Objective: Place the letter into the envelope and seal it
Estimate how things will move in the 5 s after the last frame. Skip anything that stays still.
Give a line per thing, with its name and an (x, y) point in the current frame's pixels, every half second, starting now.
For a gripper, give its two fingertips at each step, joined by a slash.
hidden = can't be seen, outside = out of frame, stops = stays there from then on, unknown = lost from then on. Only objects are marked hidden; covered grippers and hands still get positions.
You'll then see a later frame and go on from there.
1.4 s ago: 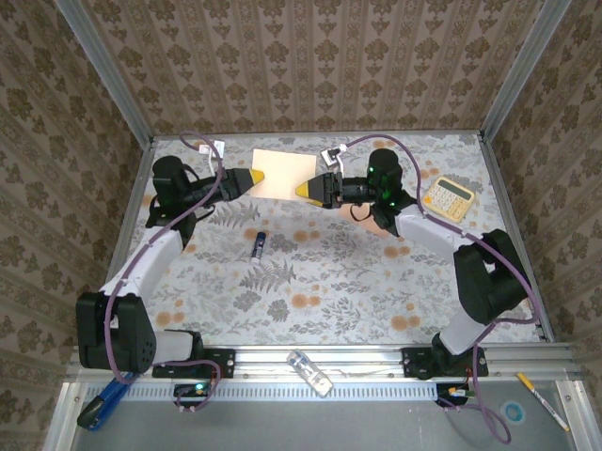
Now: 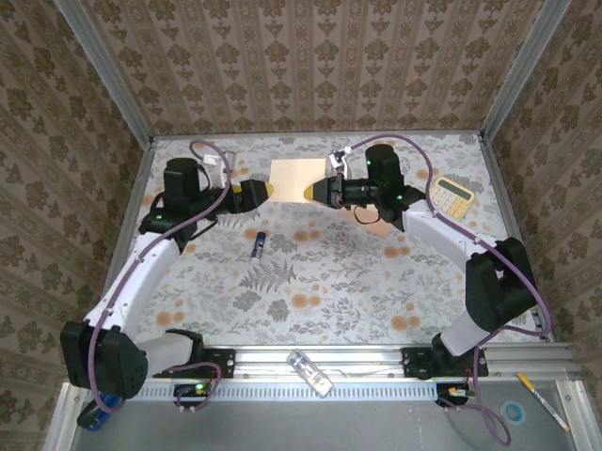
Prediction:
robot's left gripper: (255, 191)/(271, 189) (268, 188)/(282, 185) (262, 186)/(277, 181) (253, 190)/(267, 185) (265, 189)/(278, 184) (275, 183)/(285, 178) (256, 179)/(267, 175) (272, 185)/(282, 182) (280, 179)/(288, 175) (283, 177)/(285, 176) (279, 176)/(280, 175)
robot's right gripper: (305, 194)/(305, 195) (297, 191)/(297, 191) (295, 188)/(295, 189) (301, 183)/(301, 183) (294, 185)/(294, 185) (290, 187)/(290, 187) (291, 190)/(291, 190) (289, 192)/(289, 192) (284, 196)/(284, 196) stops

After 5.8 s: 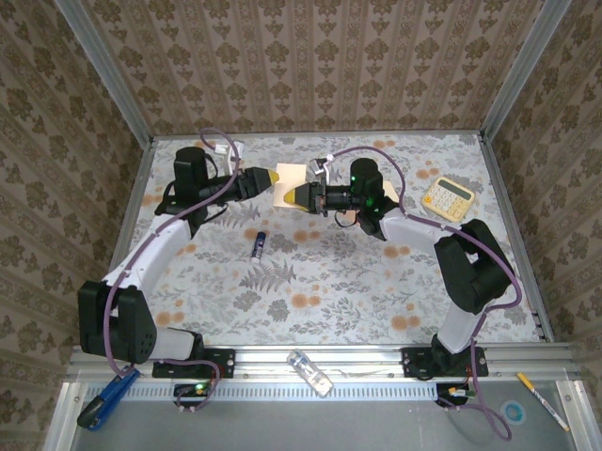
cream paper letter: (290, 186) (289, 184) (288, 183) (284, 175) (289, 172) (293, 170) (292, 173) (289, 185) (287, 185) (288, 188) (291, 195)
robot's left gripper: (271, 180)/(277, 177) (274, 187)/(282, 186) (283, 185)/(283, 185) (277, 178)/(277, 178) (284, 173)/(284, 173) (288, 173)/(288, 172) (287, 174)/(288, 172) (283, 172)/(284, 171) (282, 171)/(283, 171) (281, 167)/(281, 167) (276, 174)/(284, 167)
robot's right gripper: (285, 198)/(285, 199) (284, 197)/(284, 197) (284, 197)/(284, 197) (296, 193)/(301, 201) (301, 190)/(305, 194) (300, 185)/(301, 188) (299, 186)/(299, 186) (297, 200)/(297, 200) stops

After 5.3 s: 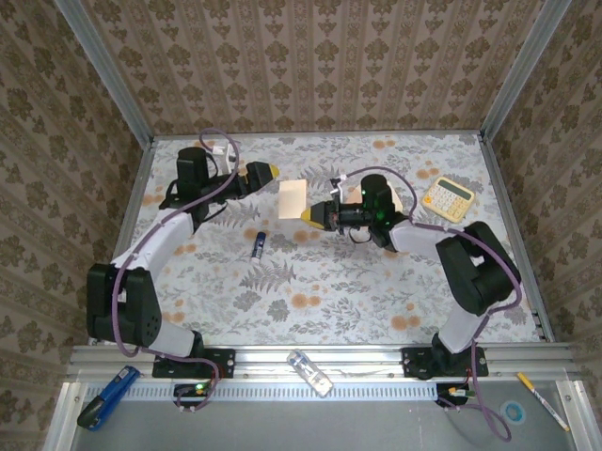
cream paper letter: (293, 199) (298, 215) (304, 230) stops
robot's left gripper: (263, 181)/(277, 173) (260, 182)/(275, 175) (260, 184)/(275, 178) (257, 187)/(273, 181) (256, 183)/(273, 179) (255, 187)/(273, 182) (253, 191)/(272, 186) (250, 184)/(270, 179) stops
robot's right gripper: (302, 217)/(302, 217) (306, 241)/(306, 241) (305, 242)/(313, 249) (310, 228)/(326, 239) (331, 202)/(351, 209) (361, 183)/(381, 184) (376, 183)/(395, 182) (381, 189)/(399, 188) (383, 194)/(392, 194) (380, 202)/(389, 203) (381, 196)/(392, 197)

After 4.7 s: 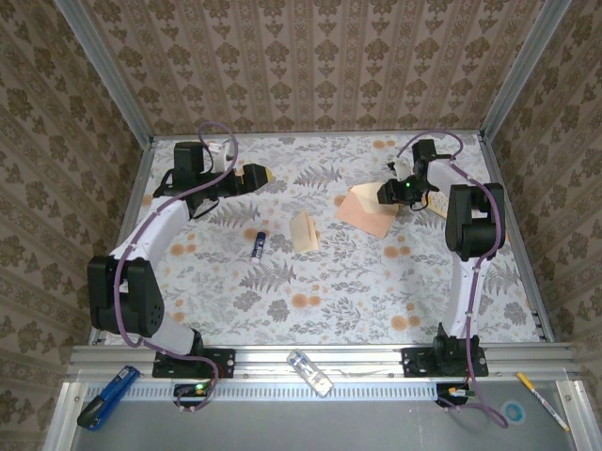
peach envelope: (369, 209) (369, 208) (369, 208) (368, 208) (364, 211) (351, 220) (341, 224) (351, 222) stops
robot's left gripper: (251, 182)/(270, 176) (250, 181)/(269, 176) (250, 181)/(268, 175) (250, 182)/(268, 176) (249, 186)/(267, 180) (248, 188)/(265, 182) (246, 190)/(263, 186) (246, 192)/(263, 187) stops
robot's right gripper: (379, 201)/(390, 202) (383, 190)/(394, 190) (382, 184)/(394, 184) (380, 190)/(391, 190) (378, 196)/(386, 196) (374, 210)/(375, 210) (365, 219)/(366, 219) (376, 216)/(376, 216) (372, 218)/(376, 219) (371, 213)/(387, 219) (360, 199)/(382, 205)

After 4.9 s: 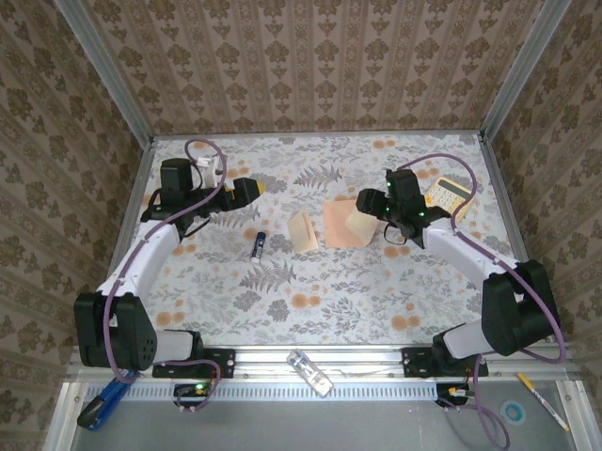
cream paper letter: (304, 233) (304, 233) (304, 233) (303, 233) (300, 229) (291, 212) (280, 200) (263, 197) (265, 194) (266, 191) (269, 190)
robot's left gripper: (244, 194)/(262, 188) (233, 201)/(255, 192) (213, 209)/(239, 196) (209, 210)/(233, 195) (210, 209)/(234, 195) (234, 206)/(254, 196) (252, 205)/(269, 198) (258, 197)/(266, 193) (263, 191)/(263, 191) (264, 187)/(264, 187) (271, 187)/(271, 187)
robot's right gripper: (363, 198)/(383, 204) (340, 199)/(369, 206) (297, 228)/(322, 230) (293, 229)/(308, 230) (299, 233)/(301, 233) (298, 218)/(299, 218) (281, 194)/(281, 194) (270, 198)/(270, 198) (270, 196)/(273, 203) (284, 194)/(295, 206) (280, 194)/(284, 202)

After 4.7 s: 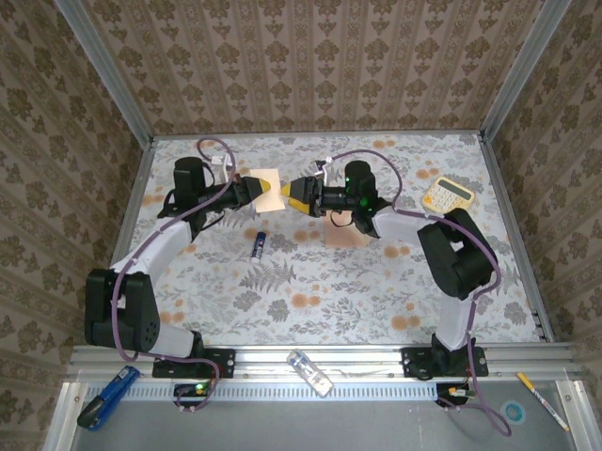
cream paper letter: (267, 190) (270, 191) (268, 191) (274, 199) (303, 198) (347, 202) (369, 212) (372, 219) (372, 221) (371, 221) (366, 219)
robot's left gripper: (268, 186)/(268, 186) (271, 186)/(271, 186) (270, 187)/(271, 186) (265, 191)/(274, 185) (254, 185)/(277, 182) (275, 200)/(301, 201) (307, 201)/(319, 201) (326, 207)/(326, 207) (325, 217)/(325, 217) (326, 218)/(326, 218) (330, 218)/(330, 218)
robot's right gripper: (282, 192)/(289, 202) (278, 194)/(280, 201) (277, 200)/(277, 200) (282, 206)/(282, 206) (310, 205)/(310, 206) (354, 205)/(355, 205) (374, 217)/(375, 217) (377, 224)/(378, 224) (377, 226)/(377, 226) (375, 225)/(375, 226) (371, 224)/(372, 224)

